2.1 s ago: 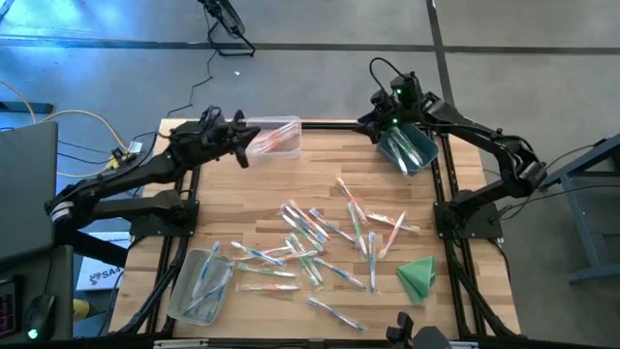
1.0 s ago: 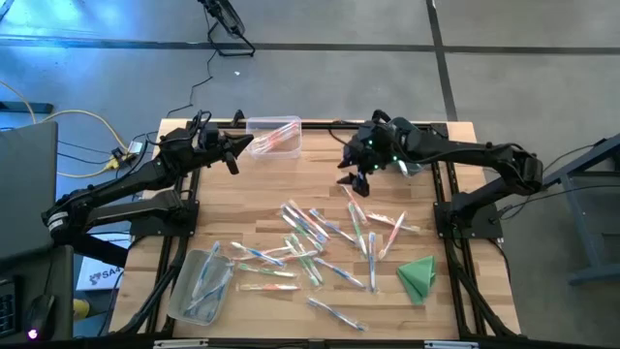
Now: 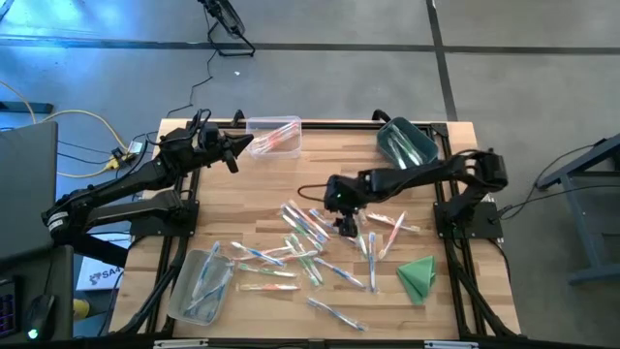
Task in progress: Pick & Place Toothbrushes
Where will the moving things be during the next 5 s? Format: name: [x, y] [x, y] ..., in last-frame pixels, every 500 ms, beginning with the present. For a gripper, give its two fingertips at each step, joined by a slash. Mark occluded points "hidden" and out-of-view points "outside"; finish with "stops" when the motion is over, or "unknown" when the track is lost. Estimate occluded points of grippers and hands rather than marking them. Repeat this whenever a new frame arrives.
wrapped blue toothbrush: [332, 226] [332, 226] [332, 226] [332, 225] [329, 221] [325, 209] [315, 192] [305, 167] [304, 136] stops
robot's left gripper: [253, 136]/[253, 136] [253, 137]/[253, 137] [254, 138]/[254, 138] [254, 138]/[254, 138] [254, 138]/[254, 138] [254, 140]/[254, 140] [254, 140]/[254, 140] [259, 141]/[259, 142] [273, 125]/[274, 134] [287, 128]/[287, 140] [300, 134]/[301, 145]
robot's right gripper: [332, 226]/[332, 212] [335, 234]/[334, 220] [333, 232]/[334, 220] [333, 228]/[333, 223] [333, 226]/[333, 226] [328, 216]/[328, 216] [319, 197]/[319, 196] [309, 173]/[309, 172] [305, 144]/[305, 143] stops

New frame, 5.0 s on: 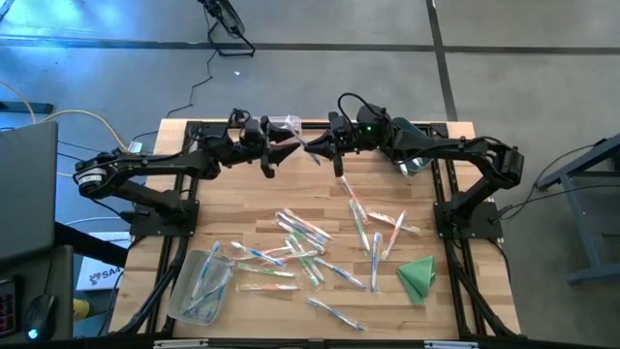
wrapped blue toothbrush: [303, 141] [302, 143] [301, 145] [295, 147] [263, 180] [242, 215] hidden hidden hidden hidden hidden
robot's left gripper: [300, 134]/[301, 145] [301, 137]/[302, 144] [302, 141]/[302, 141] [295, 140]/[295, 141] [264, 162]/[265, 162] [251, 190]/[251, 190] [230, 224]/[231, 225] [213, 240]/[214, 240] [215, 260]/[216, 261] [207, 274]/[208, 275] [209, 273]/[210, 273]
robot's right gripper: [305, 148]/[305, 148] [305, 149]/[305, 148] [305, 151]/[305, 150] [320, 151]/[317, 140] [339, 123]/[341, 111] [340, 121]/[343, 108] stops

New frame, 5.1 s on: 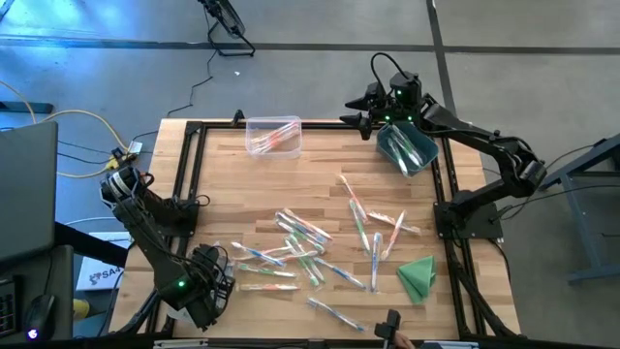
robot's left gripper: [209, 273]/[210, 273] [207, 272]/[213, 276] [206, 272]/[214, 276] [205, 276]/[214, 279] [216, 262]/[224, 265] [232, 233]/[239, 239] [246, 206]/[251, 213] [238, 179]/[244, 186] [243, 160]/[250, 166] [252, 153]/[259, 158] [256, 147]/[261, 151]

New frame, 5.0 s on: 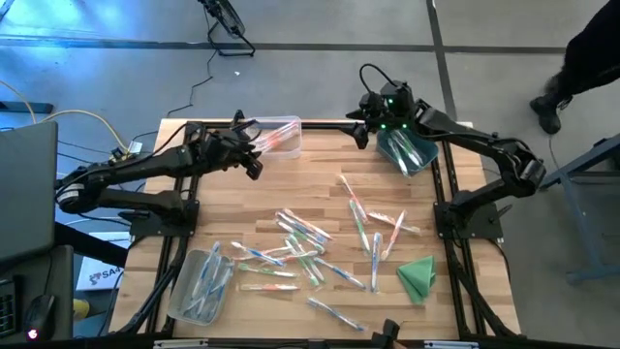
wrapped orange toothbrush: [354, 199] [354, 199] [354, 199] [354, 199] [354, 199] [354, 199] [354, 199] [354, 199] [354, 199] [356, 196] [348, 180]
robot's left gripper: [256, 147]/[261, 151] [258, 137]/[263, 142] [258, 132]/[264, 136] stops
robot's right gripper: [339, 128]/[346, 117] [337, 132]/[343, 121] [336, 132]/[343, 120] [336, 131]/[345, 121] [351, 161]/[361, 152] [346, 168]/[357, 159] [343, 186]/[353, 177] [337, 188]/[347, 179] [341, 185]/[344, 182] [341, 185]/[342, 184] [331, 174]/[331, 174]

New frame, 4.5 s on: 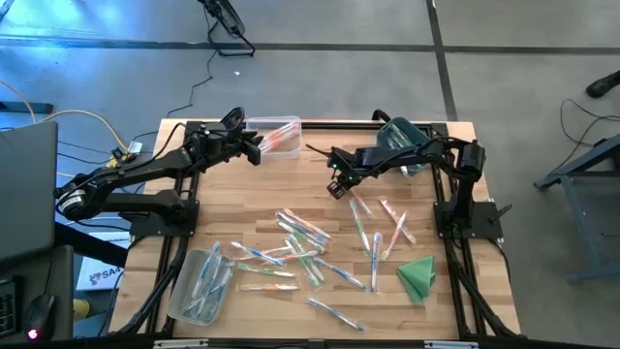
wrapped orange toothbrush: [356, 196] [348, 180] [340, 164] [331, 141] [328, 130] [326, 131] [324, 130] [322, 129] [319, 130] stops
robot's left gripper: [257, 133]/[263, 136] [258, 132]/[263, 136] [256, 130]/[261, 134] [265, 127]/[269, 131] [281, 125]/[284, 129] [297, 130]/[300, 134] [315, 127]/[318, 135] [318, 129]/[321, 137] [322, 133]/[325, 141] stops
robot's right gripper: [341, 185]/[342, 184] [331, 174]/[331, 174] [326, 141]/[326, 140] [321, 122]/[321, 122] [322, 110]/[322, 110] [319, 113]/[319, 113] [317, 112]/[317, 112] [315, 110]/[315, 109] [313, 114]/[313, 113] stops

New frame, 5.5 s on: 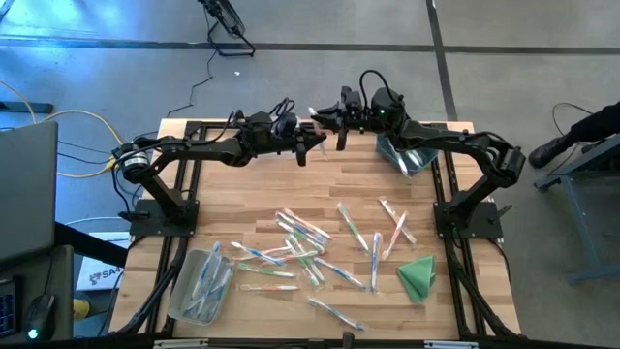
wrapped orange toothbrush: [318, 132] [317, 132] [317, 132] [304, 127] [281, 126] [275, 136] stops
robot's left gripper: [326, 135]/[327, 136] [326, 135]/[327, 136] [326, 135]/[326, 136] [317, 126]/[317, 127] [287, 117]/[288, 117] [273, 126]/[274, 126] [273, 131]/[273, 132] [271, 128]/[272, 130] [269, 127]/[275, 133] [271, 124]/[275, 127] [280, 125]/[280, 125]
robot's right gripper: [312, 115]/[312, 114] [312, 116]/[312, 114] [313, 123]/[314, 111] [343, 102]/[346, 87] [350, 95]/[356, 83] [354, 87]/[363, 76] stops

